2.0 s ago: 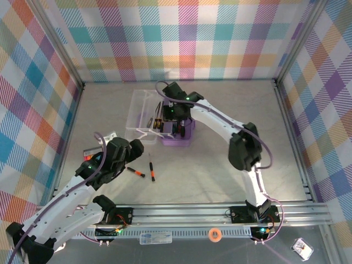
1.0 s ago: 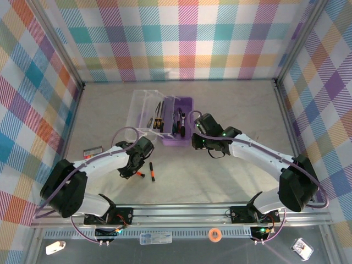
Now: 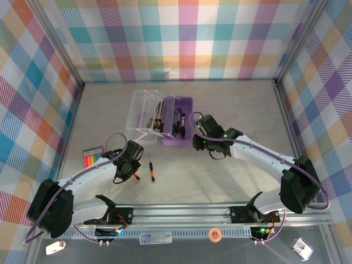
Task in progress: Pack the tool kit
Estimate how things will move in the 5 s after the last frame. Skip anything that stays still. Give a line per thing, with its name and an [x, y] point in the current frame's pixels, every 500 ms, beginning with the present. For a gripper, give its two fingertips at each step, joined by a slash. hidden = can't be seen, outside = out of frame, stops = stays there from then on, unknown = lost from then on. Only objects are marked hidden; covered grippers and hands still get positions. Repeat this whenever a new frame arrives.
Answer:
orange and black precision screwdriver: [130, 169] [131, 141] [147, 116] [148, 113] stops
robot's left gripper: [129, 171]/[131, 169] [130, 142]/[131, 141] [149, 113]/[150, 113] [146, 113]/[153, 113] [137, 116]/[149, 115] [133, 158]/[147, 157] [141, 170]/[153, 170] [147, 169]/[157, 169] [147, 167]/[154, 167] stops
robot's right gripper: [196, 142]/[200, 142] [197, 140]/[201, 140] [199, 142]/[204, 142] [206, 144]/[211, 144] [210, 144]/[221, 144] [216, 149]/[229, 150] [213, 150]/[221, 150] [211, 149]/[220, 151] [205, 152]/[215, 154] [190, 151]/[199, 152] [192, 151]/[201, 151]

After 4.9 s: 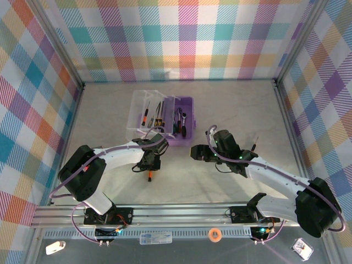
orange and black precision screwdriver: [151, 168] [151, 168] [149, 162] [150, 137] [151, 116] [148, 111] stops
robot's left gripper: [148, 167]/[153, 167] [150, 166]/[152, 166] [148, 160]/[150, 160] [150, 143]/[152, 144] [148, 110]/[150, 110] [147, 108]/[149, 108] [148, 110]/[152, 111] [148, 108]/[154, 108] [130, 130]/[148, 124] [130, 142]/[145, 135] [130, 146]/[146, 138]
robot's right gripper: [191, 151]/[200, 152] [194, 149]/[204, 149] [195, 149]/[205, 149] [196, 149]/[206, 149] [199, 149]/[210, 149] [204, 150]/[214, 151] [205, 151]/[215, 152] [207, 152]/[218, 153] [220, 143]/[233, 145] [249, 136]/[260, 141] [253, 143]/[262, 148]

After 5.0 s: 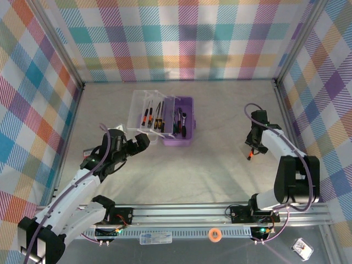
orange and black precision screwdriver: [253, 149] [252, 149] [251, 148] [249, 146] [247, 145] [235, 138] [202, 122] [183, 119] [164, 117] [152, 116] [151, 116]
robot's left gripper: [130, 146]/[146, 138] [131, 147]/[147, 139] [131, 147]/[147, 138] [130, 146]/[146, 138] [128, 145]/[144, 137] [126, 148]/[143, 139] [122, 148]/[139, 138] [107, 150]/[125, 138] [106, 151]/[124, 139] [109, 152]/[127, 140] [111, 140]/[128, 129]
robot's right gripper: [253, 143]/[262, 148] [250, 148]/[256, 152] [249, 147]/[253, 149] [247, 146]/[250, 147] [246, 144]/[248, 145] [234, 137]/[236, 138] [201, 123]/[203, 123] [156, 114]/[159, 115] [150, 115]/[152, 115] [152, 113]/[155, 113] [158, 111]/[163, 111]

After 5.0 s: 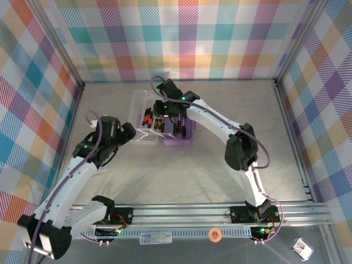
orange and black precision screwdriver: [146, 113] [146, 113] [147, 113] [147, 113] [148, 113] [151, 115] [152, 116] [152, 116] [152, 112] stops
orange and black precision screwdriver: [150, 112] [150, 112] [150, 112] [151, 112] [152, 112] [154, 114] [155, 114] [155, 114] [155, 110] stops
orange and black precision screwdriver: [151, 116] [151, 116] [152, 116] [152, 116] [154, 116] [157, 117] [157, 118] [157, 118] [158, 113] [158, 110] [159, 111]
robot's left gripper: [111, 141]/[129, 129] [108, 133]/[113, 125] [117, 140]/[123, 133] [126, 139]/[131, 134] [130, 137]/[131, 136] [135, 144]/[138, 142] [120, 141]/[124, 138] [128, 136]/[134, 131] [133, 131]/[133, 131] [126, 120]/[126, 120] [131, 113]/[132, 113]
robot's right gripper: [157, 111]/[162, 111] [205, 118]/[210, 119] [206, 125]/[211, 128] [204, 125]/[209, 129] [203, 123]/[208, 126] [202, 124]/[207, 127] [203, 123]/[208, 127] [203, 124]/[209, 127] [202, 127]/[207, 130] [190, 130]/[194, 133] [184, 133]/[188, 135]

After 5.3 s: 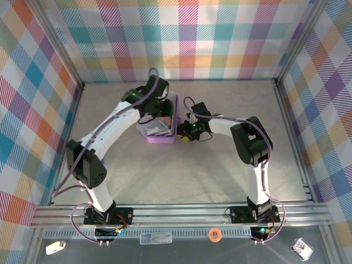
robot's left gripper: [164, 111]/[169, 110] [161, 108]/[178, 108] [147, 109]/[165, 111] [146, 112]/[159, 113] [143, 117]/[155, 117] [140, 117]/[152, 116] stops
robot's right gripper: [177, 134]/[181, 137] [190, 131]/[196, 134] [192, 128]/[201, 132] [190, 129]/[199, 133] [183, 124]/[190, 130] [177, 116]/[183, 124] [172, 117]/[177, 125] [170, 115]/[174, 122] [171, 115]/[175, 122] [173, 113]/[177, 120] [174, 112]/[178, 119]

